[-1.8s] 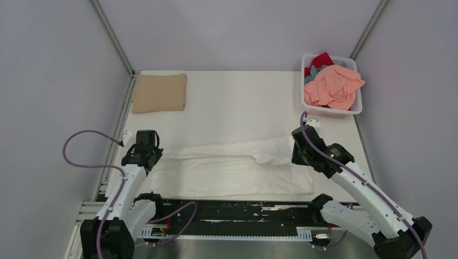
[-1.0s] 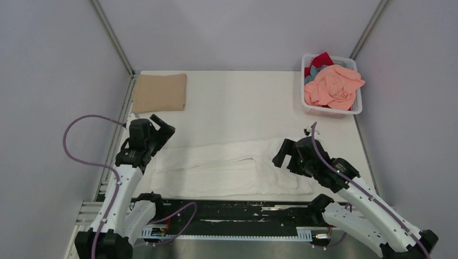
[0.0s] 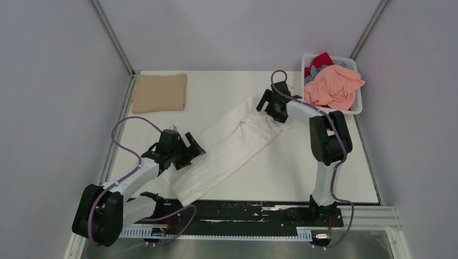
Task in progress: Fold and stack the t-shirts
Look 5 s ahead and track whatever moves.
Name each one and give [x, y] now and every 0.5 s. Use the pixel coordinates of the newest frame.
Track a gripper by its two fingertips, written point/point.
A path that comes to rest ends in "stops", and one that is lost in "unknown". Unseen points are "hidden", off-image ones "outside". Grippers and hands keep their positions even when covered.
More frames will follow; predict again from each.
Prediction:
white t-shirt: [225, 148] [234, 135] [237, 130] [237, 130] [237, 130] [237, 131] [236, 133] [236, 135] [235, 123] [235, 116] [235, 113]
robot's left gripper: [191, 162]/[205, 152] [214, 167]/[228, 157] [224, 167]/[241, 161] [202, 171]/[221, 170] [207, 181]/[219, 181] [212, 183]/[212, 183] [209, 186]/[209, 186] [209, 190]/[209, 190] [213, 153]/[213, 153] [214, 122]/[214, 122] [212, 117]/[212, 117]
robot's right gripper: [259, 111]/[275, 119] [240, 83]/[255, 88] [237, 79]/[251, 82] [257, 106]/[277, 108] [256, 175]/[273, 176] [256, 191]/[266, 192] [258, 196]/[259, 196] [257, 196]/[258, 196] [254, 152]/[254, 152] [256, 124]/[256, 124] [256, 117]/[256, 117]

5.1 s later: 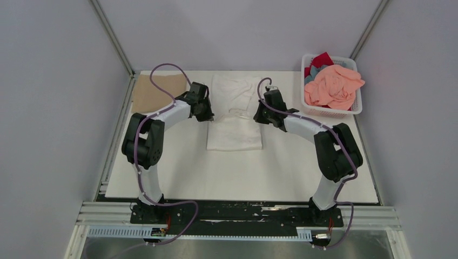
white t-shirt: [235, 113] [235, 113] [235, 113] [235, 113] [236, 113] [237, 119] [234, 142] [235, 140] [236, 138] [235, 134] [235, 132]
robot's left gripper: [212, 119]/[212, 119] [204, 119]/[220, 114] [197, 145]/[213, 139] [204, 147]/[216, 142] [209, 148]/[216, 145] [213, 153]/[213, 153] [207, 170]/[207, 170] [209, 162]/[209, 162] [209, 133]/[209, 133] [207, 117]/[207, 117] [210, 115]/[210, 115]
robot's right gripper: [255, 117]/[256, 117] [247, 112]/[265, 115] [251, 137]/[267, 142] [257, 146]/[264, 149] [259, 148]/[259, 148] [257, 156]/[258, 156] [258, 173]/[259, 173] [264, 163]/[264, 163] [268, 130]/[268, 130] [262, 112]/[263, 112] [260, 113]/[261, 114]

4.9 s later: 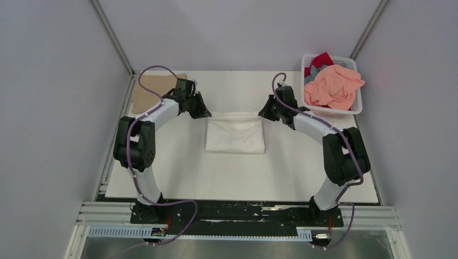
white t-shirt: [235, 132] [235, 132] [235, 132] [237, 130] [237, 129] [237, 130] [235, 132] [235, 131] [231, 129] [222, 123] [187, 96]
robot's left gripper: [210, 115]/[210, 115] [202, 108]/[217, 101] [214, 115]/[228, 108] [214, 118]/[228, 111] [208, 111]/[223, 104] [217, 145]/[232, 139] [209, 144]/[225, 139] [198, 135]/[213, 129] [217, 127]/[218, 127] [204, 114]/[204, 114] [173, 77]/[173, 77]
robot's right gripper: [260, 113]/[261, 113] [251, 101]/[267, 107] [238, 104]/[252, 110] [240, 104]/[253, 111] [244, 99]/[259, 106] [244, 138]/[258, 145] [253, 136]/[268, 143] [269, 136]/[286, 144] [276, 137]/[294, 145] [281, 140]/[299, 149] [285, 141]/[304, 150]

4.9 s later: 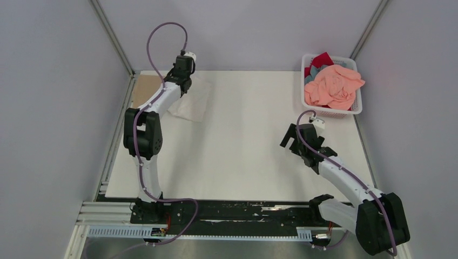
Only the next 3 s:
white t-shirt: [189, 99] [175, 81] [173, 78] [166, 84] [162, 88] stops
robot's left gripper: [176, 80]/[176, 80] [163, 59]/[163, 59] [160, 57]/[160, 57] [148, 69]/[148, 69] [133, 81]/[151, 81] [138, 78]/[157, 70] [179, 145]/[197, 141]

